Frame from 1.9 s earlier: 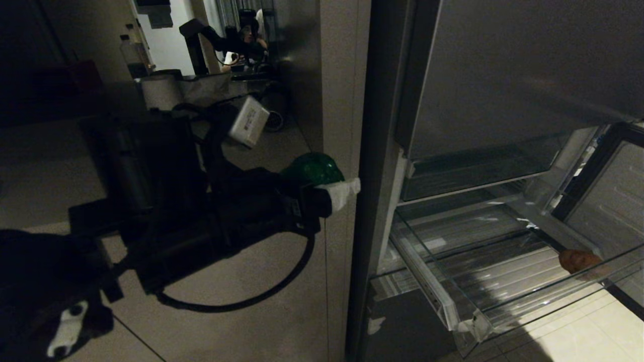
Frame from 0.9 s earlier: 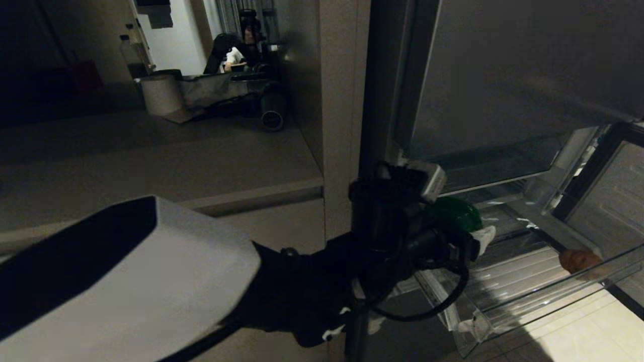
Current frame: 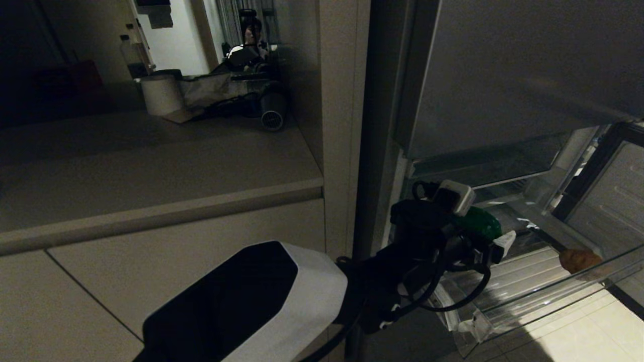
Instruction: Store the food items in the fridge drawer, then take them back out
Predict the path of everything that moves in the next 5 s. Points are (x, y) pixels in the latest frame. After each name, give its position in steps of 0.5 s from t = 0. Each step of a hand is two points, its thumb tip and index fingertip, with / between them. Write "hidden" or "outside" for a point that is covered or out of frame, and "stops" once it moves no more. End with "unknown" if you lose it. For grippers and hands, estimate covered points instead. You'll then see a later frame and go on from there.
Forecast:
green bell pepper: (479, 227) (514, 264) (473, 260) (486, 273) stops
robot's left gripper: (477, 225) (475, 228) (441, 229) (400, 222) (325, 196) (140, 166) outside stops

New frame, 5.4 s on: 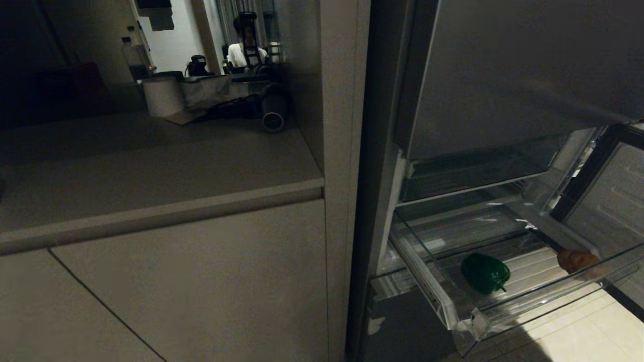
green bell pepper: (486, 273) (486, 273) (486, 273) (486, 273) (486, 273) (480, 267) (458, 244) (439, 225) (430, 216) stops
clear plastic fridge drawer: (511, 268) (511, 268) (511, 268) (511, 268) (511, 268) (505, 263) (483, 241) (466, 221) (459, 210) stops
brown croissant: (583, 264) (583, 264) (583, 264) (583, 264) (583, 264) (574, 258) hidden hidden (501, 200) stops
robot's right gripper: outside outside outside (643, 350) (598, 345) (548, 306) (512, 270) (473, 240) (467, 227) (496, 226) (592, 268)

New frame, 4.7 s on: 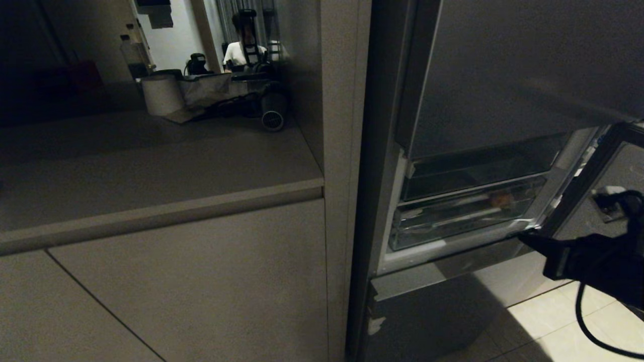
green bell pepper: (430, 216) (430, 216) (423, 215) (415, 214) (352, 210) (286, 211) (267, 212) stops
clear plastic fridge drawer: (459, 210) (459, 210) (452, 209) (444, 208) (378, 202) (311, 202) (292, 203) stops
brown croissant: (501, 200) (501, 200) (493, 199) (485, 198) (418, 186) (353, 181) (335, 181) stops
gray fridge door with tape: (632, 216) (632, 216) (627, 215) (622, 214) (579, 205) (523, 192) (505, 188) stops
brown cushion: hidden hidden hidden hidden (552, 56) (454, 49) (428, 47) stops
robot's right gripper: (534, 239) outside outside stops

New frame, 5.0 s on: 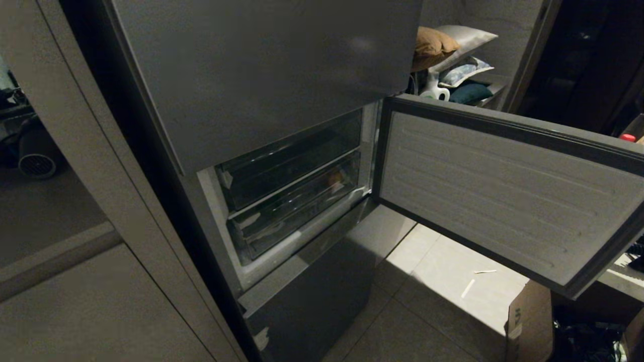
gray fridge door with tape: (505, 188) (505, 188) (505, 188) (505, 195) (502, 208) (492, 221) (477, 232) (461, 239) (449, 242) (405, 244) (341, 219)
brown cushion: (428, 47) (428, 47) (428, 47) (428, 47) (428, 47) (428, 47) (428, 47) (428, 47) (428, 47) (428, 47) (437, 33)
hand on the left: outside outside outside outside outside outside outside outside outside (576, 103)/(567, 105) (521, 52)/(513, 50)
robot's right gripper: outside outside outside outside outside outside outside (566, 222) (500, 232) (426, 221) (351, 170)

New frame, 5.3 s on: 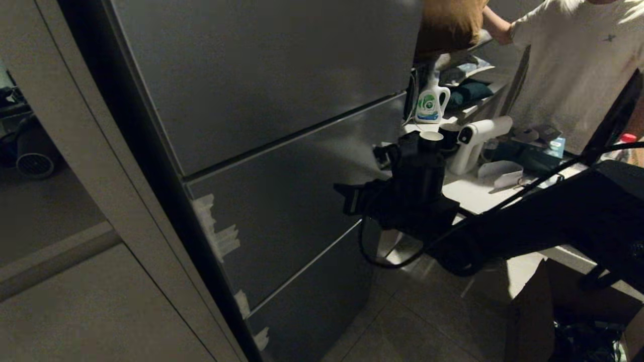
brown cushion: (445, 21) (437, 31) (438, 34) (428, 44) (423, 49) (427, 44) (434, 36) stops
hand on the right: outside outside (581, 167)/(584, 174) (551, 151)/(554, 158) (534, 139)/(537, 146) (551, 143)/(553, 150) (577, 127)/(575, 133) (597, 98)/(593, 104) outside outside outside
robot's left gripper: outside outside outside outside outside outside outside outside outside outside (65, 319)
robot's right gripper: (340, 183) (421, 211) (629, 306) (402, 244) outside stops

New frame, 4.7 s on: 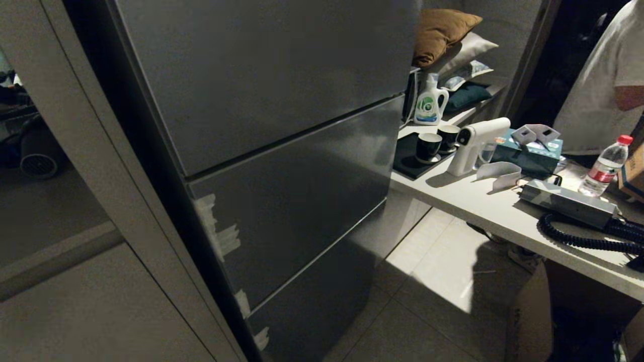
gray fridge door with tape: (300, 197) (300, 197) (300, 197) (300, 197) (300, 197) (300, 197) (300, 197) (301, 198) (308, 205) (317, 212) (325, 218)
robot's left gripper: outside (92, 272) (131, 216) (149, 212) (154, 208) (164, 203) (181, 209) (194, 216) (205, 233) (225, 253) (248, 259)

